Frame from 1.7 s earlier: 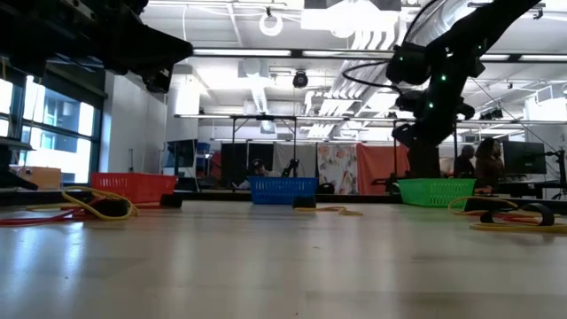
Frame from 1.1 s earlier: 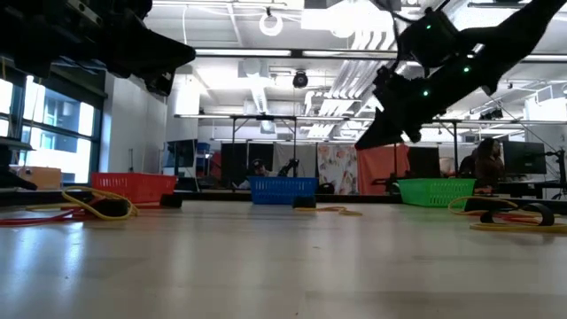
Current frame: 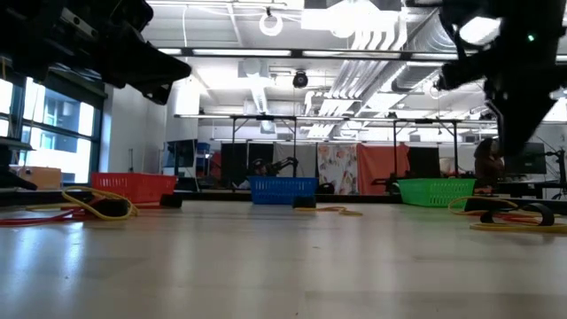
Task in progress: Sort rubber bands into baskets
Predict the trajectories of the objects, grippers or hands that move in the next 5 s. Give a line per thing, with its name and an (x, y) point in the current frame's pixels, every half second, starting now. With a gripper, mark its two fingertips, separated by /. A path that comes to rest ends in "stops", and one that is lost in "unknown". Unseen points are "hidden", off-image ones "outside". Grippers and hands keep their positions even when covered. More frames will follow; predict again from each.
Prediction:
yellow rubber band: (483, 206) (483, 206) (483, 206) (483, 206) (483, 206) (483, 206) (483, 206) (484, 204) (476, 186) (412, 111) (342, 53)
robot's left gripper: (189, 71)/(189, 71) (189, 70)/(189, 70) (189, 70)/(189, 70) (188, 71)/(188, 71) (188, 70)/(188, 70) (188, 70)/(188, 70) (188, 70)/(188, 70) (188, 70)/(188, 70) (190, 70)/(189, 70) (201, 53)/(193, 46) (223, 13)/outside
robot's right gripper: (510, 161)/(508, 159) (528, 200)/(523, 191) (510, 203)/(510, 199) (504, 194)/(504, 194) (508, 191)/(506, 187) (503, 194)/(500, 188) (505, 205)/(501, 198) (520, 213)/(517, 211) (489, 177)/(489, 177) (404, 83)/(404, 83) (347, 23)/(347, 23)

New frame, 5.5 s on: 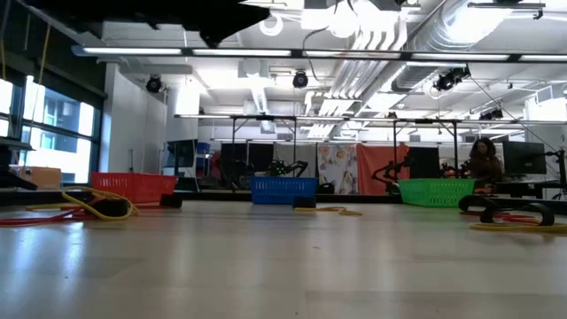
yellow rubber band: (330, 50) (334, 44) (335, 40) (326, 38) (321, 38) (312, 39) (296, 46) (258, 62) (210, 88) (166, 127) (148, 162)
robot's left gripper: (270, 10)/outside (317, 2)/outside (342, 7)/outside (344, 7)/outside outside outside (319, 3)/(319, 2) (295, 29)/(295, 29) (207, 58)/(207, 58) (168, 109)/(168, 109) (148, 156)/(148, 156)
robot's right gripper: outside outside outside outside outside outside outside outside (338, 43)/(338, 45) (340, 51)/(340, 51) (341, 51)/(341, 51)

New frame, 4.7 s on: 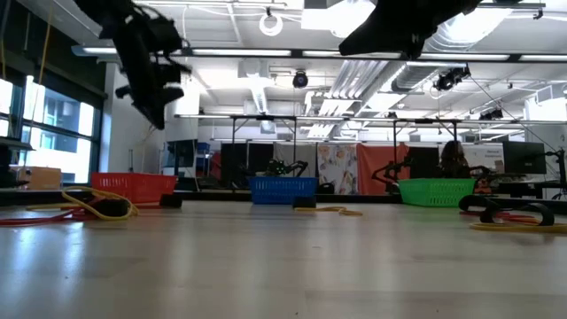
yellow rubber band: (155, 146) (144, 172) hidden hidden hidden hidden hidden hidden hidden hidden hidden
robot's left gripper: (160, 129)/(160, 129) (146, 163)/(146, 163) (141, 164)/(144, 164) (146, 157)/(152, 159) (155, 115)/(162, 115) (166, 79)/(172, 77) (176, 76)/(180, 72) (188, 60)/(188, 60) (198, 42)/(198, 42) (207, 43)/(207, 43) (195, 43)/(195, 43)

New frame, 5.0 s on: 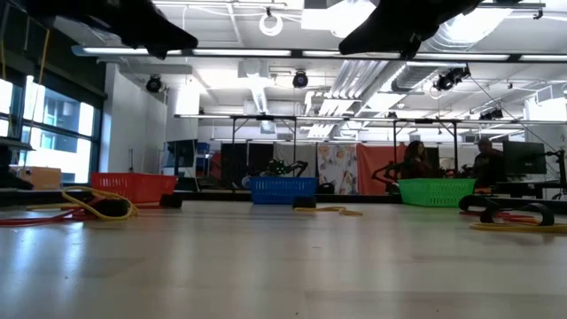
yellow rubber band: (100, 203) (100, 203) (100, 203) (100, 203) (100, 205) (97, 186) (127, 151) (148, 124) (142, 133) (140, 153) hidden
robot's left gripper: (195, 43)/(195, 43) (97, 64)/(89, 60) (65, 150)/(43, 139) (74, 185)/(72, 179) (87, 200)/(86, 197) (77, 183)/(77, 183) (132, 113)/(132, 113) (162, 92)/(162, 92) (150, 104)/(150, 104) (138, 123)/(138, 123) (139, 123)/(142, 125)

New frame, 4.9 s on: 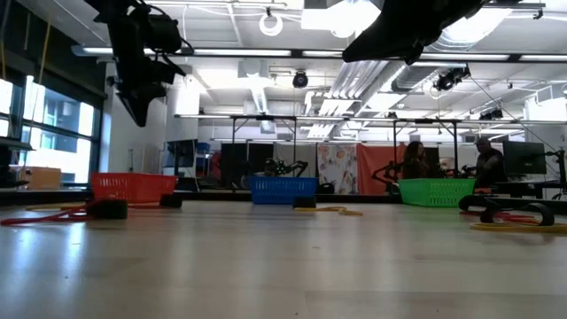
robot's left gripper: (140, 124)/(142, 125) (143, 122)/(147, 124) (183, 85)/(183, 85) (198, 56)/(198, 56) (205, 44)/(205, 44) (206, 40)/(206, 40) (208, 32)/(208, 32) (218, 37)/(218, 37) (249, 47)/(249, 47) (266, 66)/(266, 66) (247, 100)/(247, 100)
robot's right gripper: (344, 58)/(344, 58) (344, 58)/(344, 58) (344, 58)/(344, 58) (344, 58)/(344, 58) (344, 58)/(344, 58) (344, 58)/(344, 58) (344, 58)/(344, 58) (344, 58)/(344, 58) (345, 55)/(345, 55) (356, 49)/(356, 49) (369, 78)/(368, 78)

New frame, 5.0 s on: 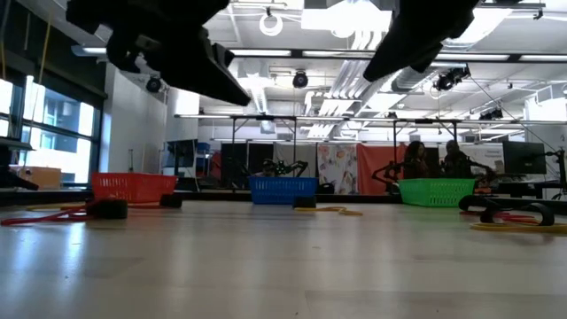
wide black band: hidden hidden hidden hidden hidden hidden hidden (402, 154) (366, 149) (316, 140) (298, 147)
robot's left gripper: (247, 100)/(247, 100) (216, 79)/(216, 79) (214, 77)/(214, 77) (211, 74)/(211, 74) (211, 74)/(211, 74) (208, 72)/(208, 72) (205, 69)/(205, 69) (205, 69)/(205, 69) (208, 62)/(208, 62) (211, 58)/(211, 58) (219, 57)/(219, 57)
robot's right gripper: (369, 78)/(368, 78) (455, 80)/(450, 89) outside outside outside outside outside (410, 146)/(410, 146) (347, 127)/(347, 127) (301, 123)/(301, 123) (285, 136)/(285, 136)

